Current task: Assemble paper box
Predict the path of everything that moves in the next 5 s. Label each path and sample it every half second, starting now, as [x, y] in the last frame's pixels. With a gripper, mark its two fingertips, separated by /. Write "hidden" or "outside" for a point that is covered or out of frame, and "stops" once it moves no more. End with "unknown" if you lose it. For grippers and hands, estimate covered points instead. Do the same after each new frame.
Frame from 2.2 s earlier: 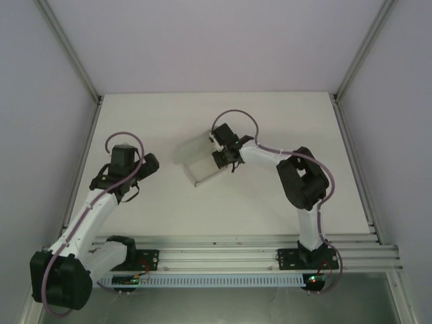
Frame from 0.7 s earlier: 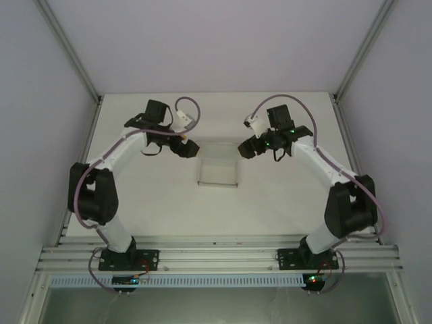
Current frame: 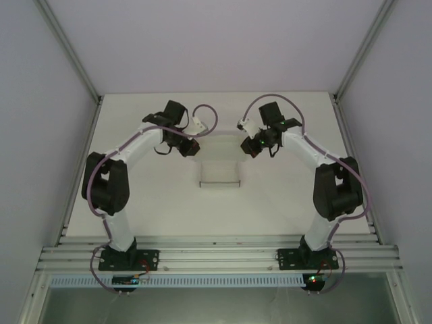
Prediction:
white paper box: [220, 161] [219, 150] [216, 146] [214, 148] [217, 162] [217, 162] [215, 163] [216, 164] [215, 165] [211, 165] [210, 165]
robot's left gripper: [199, 148]/[199, 148] [199, 137]/[199, 137] [197, 133]/[197, 133] [199, 147]/[204, 147] [194, 154]/[209, 157] [183, 153]/[205, 158] [181, 143]/[201, 138] [196, 155]/[208, 151] [201, 156]/[204, 155] [196, 159]/[197, 158] [196, 158]/[198, 156]
robot's right gripper: [242, 146]/[242, 146] [240, 135]/[240, 135] [231, 136]/[232, 136] [234, 147]/[234, 147] [230, 159]/[238, 157] [229, 166]/[252, 158] [234, 137]/[254, 138] [231, 160]/[242, 162] [231, 159]/[245, 162] [228, 157]/[244, 165] [220, 156]/[224, 161]

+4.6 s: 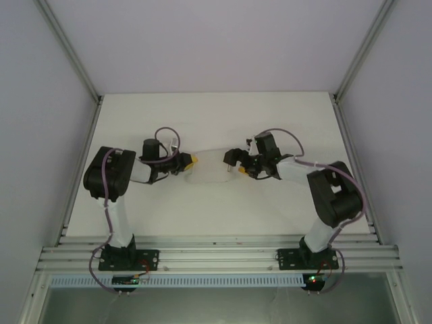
white paper box: [210, 165] [210, 165] [224, 170] [233, 174] [232, 175] [226, 176] [219, 180] [219, 184] [219, 183] stops
robot's left gripper: [196, 159]/[197, 158] [194, 156]/[199, 151] [209, 152]/[224, 173] [214, 168]/[223, 192] [217, 172]/[221, 183] [209, 175]/[211, 185] [203, 181]/[205, 190] [204, 182]/[206, 190] [205, 180]/[206, 189] [205, 178]/[207, 186] [206, 174]/[209, 185]
robot's right gripper: [224, 159]/[239, 167] [221, 157]/[225, 162] [237, 160]/[241, 168] [241, 166]/[244, 176] [242, 167]/[246, 180] [270, 141]/[280, 154] [241, 162]/[251, 156] [238, 174]/[245, 168] [238, 171]/[239, 171] stops

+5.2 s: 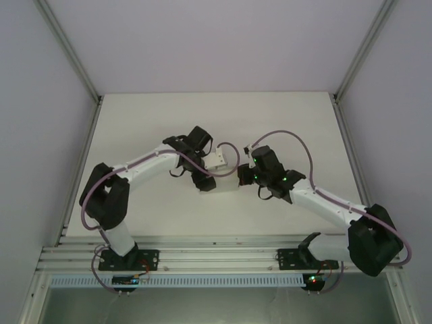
white paper box: [219, 180] [218, 180] [218, 180] [217, 180] [217, 180] [219, 180] [222, 182] [223, 183] [226, 185] stops
robot's left gripper: [208, 165]/[214, 183] [189, 155]/[204, 171] [189, 168]/[198, 175] [196, 170]/[200, 173] [198, 170]/[198, 170] [199, 169]/[199, 169] [203, 171]/[203, 171] [204, 174]/[204, 174] [208, 173]/[208, 174] [208, 176]/[210, 177] [197, 181]/[217, 191]
robot's right gripper: [239, 168]/[239, 168] [238, 169]/[239, 168] [238, 169]/[239, 169] [238, 169]/[238, 169] [238, 169]/[238, 169] [238, 172]/[238, 172] [241, 175]/[242, 175] [242, 178]/[242, 178] [235, 180]/[250, 175] [246, 174]/[258, 175] [247, 176]/[257, 179]

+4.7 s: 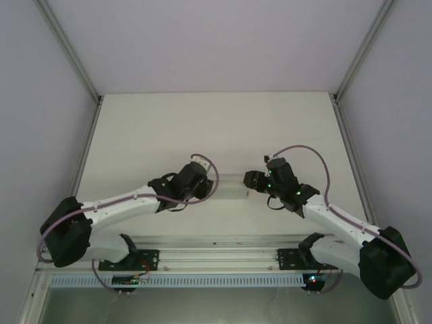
white paper box: [228, 186] [227, 187] [227, 187] [227, 186] [228, 184] [229, 185] [229, 186] [229, 185] [229, 184] [225, 173] [222, 163]
robot's left gripper: [204, 178]/[211, 181] [194, 179]/[216, 188] [200, 179]/[212, 179] [207, 182]/[208, 182] [210, 178]/[211, 178] [203, 178]/[217, 181] [170, 152]/[192, 150] [148, 163]/[171, 158] [145, 166]/[168, 160] [142, 164]/[165, 159] [141, 166]/[164, 160]
robot's right gripper: [246, 176]/[257, 177] [247, 177]/[256, 179] [245, 176]/[254, 178] [244, 179]/[249, 179] [248, 176]/[249, 176] [245, 178]/[255, 179] [235, 170]/[254, 160] [226, 190]/[226, 166] [228, 192]/[226, 181] [224, 163]/[224, 153] [219, 164]/[219, 148]

